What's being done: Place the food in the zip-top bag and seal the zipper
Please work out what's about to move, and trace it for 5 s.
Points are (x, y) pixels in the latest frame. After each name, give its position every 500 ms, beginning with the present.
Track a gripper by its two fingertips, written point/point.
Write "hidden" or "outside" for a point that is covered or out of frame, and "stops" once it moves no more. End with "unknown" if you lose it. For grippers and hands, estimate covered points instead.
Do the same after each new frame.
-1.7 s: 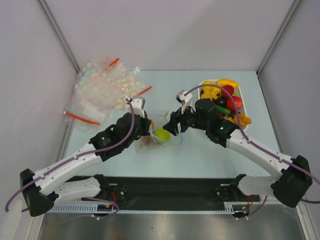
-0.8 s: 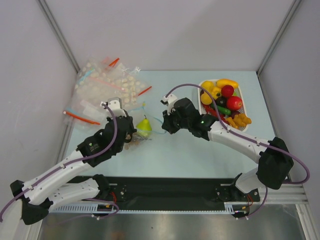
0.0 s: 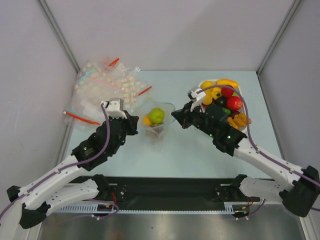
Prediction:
clear zip-top bag with blue zipper: (154, 121) (155, 128) (155, 134) (155, 134) (155, 134) (155, 134) (155, 134) (156, 134) (157, 135) (161, 136) (161, 138)
green pear: (157, 116) (154, 124) (152, 131) (153, 130) (153, 131) (153, 131) (153, 131) (154, 132) (155, 133) (161, 133) (164, 135)
cluster of small brown fruits: (154, 134) (148, 140) (142, 145) (142, 145) (142, 145) (142, 145) (143, 145) (143, 145) (143, 145) (148, 146) (150, 147)
knobbly orange ginger root: (239, 121) (239, 121) (239, 121) hidden (236, 122) (236, 122) (233, 119) (225, 110) (197, 115) (175, 128) (169, 134)
robot's left gripper: (138, 117)/(138, 117) (147, 121)/(147, 121) (148, 120)/(148, 120) (148, 120)/(148, 120) (148, 120)/(148, 120) (149, 120)/(149, 120) (149, 120)/(149, 120) (150, 121)/(150, 121) (153, 121)/(153, 121) (157, 124)/(157, 124) (162, 128)/(162, 128)
robot's right gripper: (172, 113)/(172, 113) (166, 122)/(174, 116) (211, 99)/(225, 108) (231, 106)/(242, 120) (243, 109)/(255, 123) (242, 112)/(252, 126) (242, 111)/(249, 119) (238, 102)/(245, 109) (198, 110)/(205, 107) (176, 126)/(181, 119) (169, 132)/(175, 124)

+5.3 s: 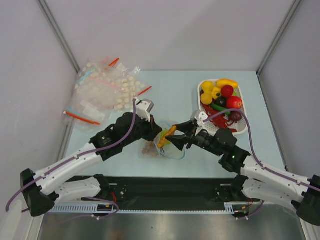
clear zip-top bag with blue zipper: (161, 140) (161, 143) (168, 145) (165, 146) (164, 144) (155, 136) (146, 131) (150, 134) (153, 136) stops
green pear: (165, 137) (165, 140) (172, 141) hidden hidden (160, 134) (145, 127) hidden (158, 133) stops
cluster of small brown fruits: (150, 148) (150, 149) (156, 151) (153, 155) (152, 153) (143, 145) (132, 143) (136, 145) (140, 145) stops
knobbly orange ginger root: (167, 136) (167, 139) (168, 139) (169, 141) (168, 142) (156, 134) (144, 129) (150, 132) (155, 134) stops
robot's left gripper: (162, 129)/(162, 129) (163, 130)/(163, 130) (166, 133)/(166, 133) (165, 134)/(165, 134) (164, 132)/(164, 132) (147, 121)/(147, 121) (143, 119)/(143, 119) (148, 121)/(148, 121) stops
robot's right gripper: (166, 136)/(172, 127) (165, 141)/(170, 130) (167, 141)/(172, 130) (166, 141)/(170, 132) (164, 148)/(166, 139) (171, 136)/(177, 125) (208, 105)/(219, 106) (228, 108)/(236, 117) (227, 110)/(232, 120) (226, 106)/(230, 116) (225, 105)/(228, 114)

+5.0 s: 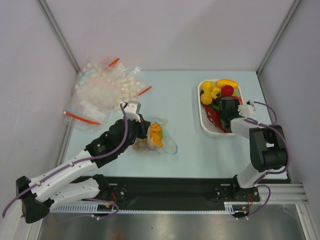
clear zip-top bag with blue zipper: (154, 136) (155, 135) (157, 134) (158, 130) (158, 130) (157, 133) (156, 136) (157, 136) (157, 136) (153, 136) (150, 135)
knobbly orange ginger root: (156, 134) (157, 134) (159, 132) (160, 128) (159, 128) (158, 131) (158, 133) (158, 134) (158, 134) (154, 134) (151, 133)
green chili pepper: (220, 109) (219, 107) (215, 101) (190, 115) (178, 122) (170, 129) (163, 134) (161, 133) (158, 135) (153, 139) (149, 143)
robot's left gripper: (150, 122)/(150, 122) (150, 122)/(150, 122) (158, 120)/(158, 120) (152, 115)/(152, 115) (152, 116)/(152, 116) (154, 118)/(154, 118) (154, 119)/(154, 119) (154, 119)/(154, 119) (154, 119)/(154, 119) (155, 120)/(155, 120) (148, 118)/(148, 118)
robot's right gripper: (225, 105)/(228, 114) (231, 103)/(232, 108) (231, 98)/(233, 103) (202, 105)/(206, 106) (187, 108)/(191, 106) (174, 117)/(178, 114) (162, 126)/(166, 122) (164, 122)/(170, 120) (163, 124)/(169, 123) (154, 130)/(163, 129) (154, 130)/(164, 127)

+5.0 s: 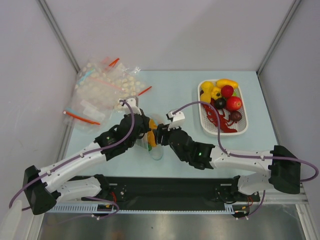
clear zip-top bag with blue zipper: (150, 136) (143, 132) (143, 131) (156, 128) (159, 130) (155, 129) (152, 131) stops
cluster of small brown fruits: (140, 139) (134, 136) (134, 136) (145, 137) (149, 138) (144, 136) (142, 137) stops
knobbly orange ginger root: (151, 133) (144, 130) (143, 130) (157, 125) (160, 128) (160, 129) (155, 131) stops
green chili pepper: (149, 143) (143, 142) (142, 142) (153, 142) (155, 144) (151, 144) (148, 144) stops
robot's left gripper: (148, 118)/(148, 118) (136, 115)/(136, 115) (134, 115)/(134, 115) (163, 121)/(163, 121) (167, 124)/(167, 124) (155, 118)/(155, 118) (149, 118)/(149, 118) stops
robot's right gripper: (154, 130)/(164, 127) (147, 134)/(157, 130) (154, 132)/(154, 132) (172, 119)/(172, 119) (170, 120)/(173, 120) (187, 107)/(194, 107) (209, 99)/(220, 104) (212, 89)/(226, 96) (219, 85)/(232, 91) (222, 87)/(233, 92) (225, 88)/(234, 92)

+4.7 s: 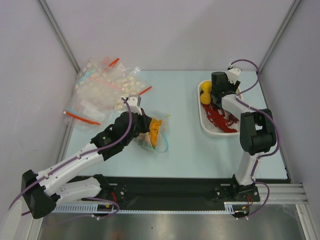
clear zip-top bag with blue zipper: (151, 131) (151, 131) (152, 132) (153, 133) (153, 134) (157, 131) (151, 130) (144, 129) (138, 130) (140, 131) (141, 130)
cluster of small brown fruits: (142, 137) (142, 137) (142, 137) (143, 138) (143, 139) (148, 140) (143, 140) (135, 138) (129, 137) stops
knobbly orange ginger root: (154, 132) (154, 132) (155, 132) (155, 132) (155, 132) (159, 128) (151, 127) (143, 125) (137, 125) stops
green chili pepper: (147, 145) (147, 145) (147, 146) (148, 146) (148, 147) (153, 147) (153, 147) (145, 146) (136, 145) stops
round red fruit: hidden (220, 88) (207, 97) (182, 115) (157, 132) (156, 136) (155, 135) (147, 135) (139, 136) stops
robot's left gripper: (150, 118)/(150, 118) (151, 118)/(151, 118) (150, 118)/(150, 118) (148, 118)/(148, 118) (151, 119)/(151, 119) (154, 119)/(154, 119) (142, 118)/(142, 118) (130, 115)/(130, 115) stops
robot's right gripper: (224, 87)/(233, 91) (226, 86)/(235, 90) (195, 99)/(205, 100) (161, 129)/(169, 121) (153, 136)/(159, 128) (153, 131)/(162, 123) (157, 126)/(167, 119) (154, 126)/(163, 121) (150, 130)/(157, 126) (151, 130)/(157, 126) (154, 131)/(154, 131)

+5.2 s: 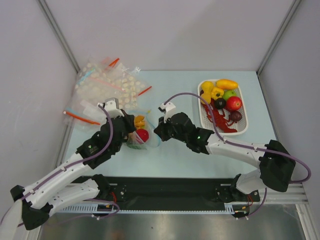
clear zip-top bag with blue zipper: (142, 130) (160, 123) (162, 125) (165, 128) (165, 129) (165, 129) (148, 131) (146, 133) (147, 135) stops
green pear: hidden (165, 119) (168, 123) (172, 127) (173, 128) (174, 127) (150, 127) (147, 129) (150, 132) (151, 134) (151, 134)
cluster of small brown fruits: (130, 138) hidden hidden (177, 143) (177, 143) (176, 143) (136, 141) hidden hidden hidden hidden
knobbly orange ginger root: (139, 125) (159, 119) (162, 122) (166, 124) (167, 125) (169, 124) hidden hidden hidden (150, 134) (150, 134)
green chili pepper: (136, 146) (163, 138) (167, 139) (170, 141) (171, 141) (171, 140) (146, 145) (141, 147) (141, 148) stops
round red fruit: (142, 136) (158, 132) (159, 135) (160, 137) (161, 138) (160, 137) (143, 139) (140, 140) stops
robot's left gripper: (133, 115)/(133, 115) (157, 120)/(157, 120) (162, 121)/(162, 121) (147, 116)/(148, 116) (150, 119)/(161, 122) (157, 121)/(157, 121) (147, 115)/(147, 115) (151, 118)/(151, 118) stops
robot's right gripper: (155, 130)/(155, 130) (173, 116)/(173, 116) (183, 113)/(183, 113) (175, 116)/(175, 116) (177, 115)/(177, 115) (179, 113)/(179, 113) (174, 117)/(178, 116) (182, 108)/(193, 107) (208, 94)/(219, 99) (201, 92)/(212, 97) (203, 95)/(211, 99)

